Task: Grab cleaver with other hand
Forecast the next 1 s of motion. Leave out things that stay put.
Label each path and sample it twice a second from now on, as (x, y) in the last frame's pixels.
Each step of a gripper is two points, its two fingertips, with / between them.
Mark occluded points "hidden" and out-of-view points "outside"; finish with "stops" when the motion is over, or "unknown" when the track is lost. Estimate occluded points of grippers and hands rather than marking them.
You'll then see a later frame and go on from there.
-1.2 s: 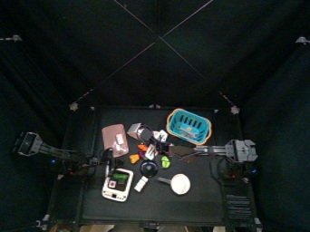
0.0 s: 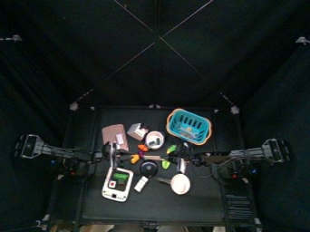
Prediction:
robot's left gripper: (131, 153)/(131, 158) (139, 153)/(138, 164) (148, 151)/(147, 162)
robot's right gripper: (163, 158)/(164, 154) (170, 159)/(170, 155) (170, 157)/(171, 154)

